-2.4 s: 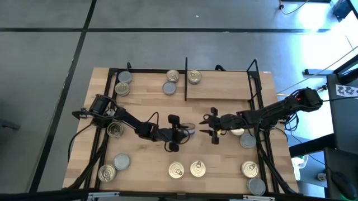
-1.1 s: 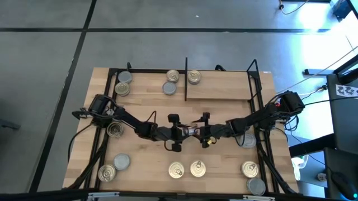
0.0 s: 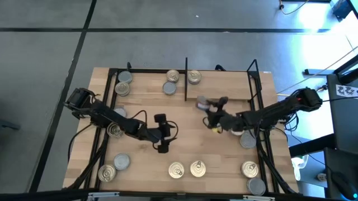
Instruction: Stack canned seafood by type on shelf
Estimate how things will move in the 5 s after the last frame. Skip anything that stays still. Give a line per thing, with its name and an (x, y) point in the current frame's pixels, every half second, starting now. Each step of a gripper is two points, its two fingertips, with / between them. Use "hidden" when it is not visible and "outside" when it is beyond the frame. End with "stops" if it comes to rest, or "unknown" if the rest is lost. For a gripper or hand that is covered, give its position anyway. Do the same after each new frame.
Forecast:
gold-lidded can with pink label: (202, 103) (203, 82) (200, 74) (198, 73) (196, 71) stops
robot's right gripper: (204, 106)/(207, 100) (203, 84)/(207, 78) (201, 77)/(205, 71) (196, 74)/(200, 68) (197, 74)/(200, 68) (199, 74)/(203, 66) (198, 77)/(202, 69) (199, 77)/(203, 68) (201, 78)/(204, 70) (204, 76)/(207, 68) (205, 93)/(207, 83)

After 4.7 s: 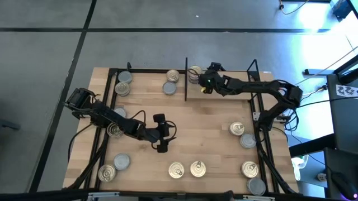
gold pull-tab can: (176, 170) (176, 170) (176, 170) (176, 169) (176, 169) (174, 164) (167, 154) (164, 150) stops
robot's left gripper: (175, 127)/(176, 137) (175, 127)/(176, 137) (178, 130)/(179, 140) (183, 154)/(182, 165) (178, 164)/(178, 175) (172, 157)/(172, 167) (160, 143)/(161, 154) (182, 158)/(182, 170) (186, 161)/(186, 172) stops
robot's right gripper: (204, 78)/(207, 69) (206, 109)/(207, 99) (210, 141)/(208, 130) (214, 158)/(213, 146) (211, 170)/(210, 158) (208, 172)/(207, 161) (207, 172)/(206, 160) (207, 174)/(206, 164) (203, 169)/(203, 168) stops

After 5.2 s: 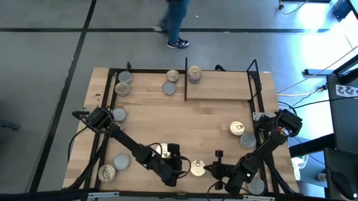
gold pull-tab can: (197, 167) (203, 166) (203, 167) (204, 167) (203, 167) (203, 168) (204, 170) (207, 171) (207, 171) (205, 167) (198, 152)
robot's left gripper: (187, 160)/(186, 171) (187, 159)/(186, 170) (190, 159)/(189, 170) (199, 160)/(199, 172) (203, 159)/(203, 170) (202, 161)/(202, 172) (199, 163)/(198, 173) (194, 162)/(194, 172) (196, 163)/(196, 174) (195, 162)/(195, 173) (187, 154)/(187, 164)
robot's right gripper: (205, 167)/(205, 167) (208, 167)/(208, 166) (210, 166)/(210, 166) (210, 167)/(210, 167) (210, 166)/(210, 166) (210, 166)/(210, 166) (210, 167)/(210, 167) (203, 165)/(203, 165) (216, 173)/(216, 173) (204, 169)/(204, 169) (200, 155)/(200, 155)

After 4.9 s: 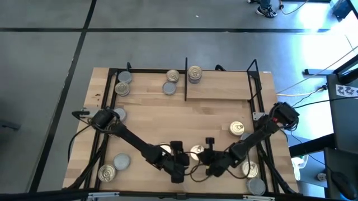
gold pull-tab can: (197, 152) (199, 151) (199, 151) (198, 151) (198, 151) (199, 150) (200, 149) (201, 148) stops
robot's left gripper: (187, 155)/(188, 166) (190, 150)/(190, 160) (191, 147)/(191, 158) (193, 147)/(193, 158) (193, 147)/(193, 157) (193, 147)/(193, 157) (193, 147)/(192, 157) (195, 148)/(191, 156) (199, 148)/(193, 154) (200, 147)/(194, 151) (202, 146)/(197, 150)
robot's right gripper: (198, 156)/(198, 155) (205, 152)/(205, 152) (205, 150)/(205, 149) (205, 151)/(205, 150) (203, 151)/(203, 151) (204, 150)/(204, 149) (206, 149)/(206, 149) stops

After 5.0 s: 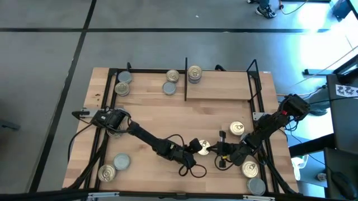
gold pull-tab can: (203, 147) (204, 147) (204, 147) (205, 149) (205, 149) (202, 151) (203, 152) (203, 152) (204, 152) (201, 156) (197, 158)
robot's left gripper: (202, 146)/(197, 150) (204, 147)/(199, 151) (206, 148)/(200, 152) (205, 147)/(199, 151) (204, 148)/(199, 152) (208, 151)/(204, 156) (208, 149)/(204, 155) (210, 148)/(206, 155) (209, 147)/(205, 155) (202, 149)/(198, 158) (195, 146)/(194, 155)
robot's right gripper: (208, 148)/(208, 148) (208, 148)/(208, 148) (207, 149)/(208, 149) (207, 153)/(207, 152) (206, 151)/(206, 150) (206, 151)/(206, 150) (207, 151)/(207, 151) (207, 152)/(207, 152) (206, 153)/(206, 152) (205, 153)/(205, 153) (201, 157)/(201, 157)

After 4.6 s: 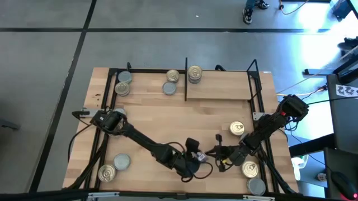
gold pull-tab can: (200, 157) (196, 158) (196, 159) (195, 160) (196, 160) (196, 159) (195, 159) (193, 159) stops
robot's left gripper: (200, 150)/(197, 159) (196, 146)/(195, 155) (188, 144)/(187, 152) (188, 154)/(187, 164) (195, 156)/(195, 163) (193, 159)/(193, 159) (189, 159)/(189, 159) (188, 159)/(188, 159) stops
robot's right gripper: (204, 155)/(204, 155) (200, 155)/(200, 155) (198, 152)/(198, 152) (203, 156)/(203, 156) (207, 161)/(207, 160) (207, 164)/(207, 159) (207, 168)/(206, 159) (205, 168)/(203, 160) (203, 165)/(201, 157) (202, 164)/(199, 158) (201, 164)/(197, 159)

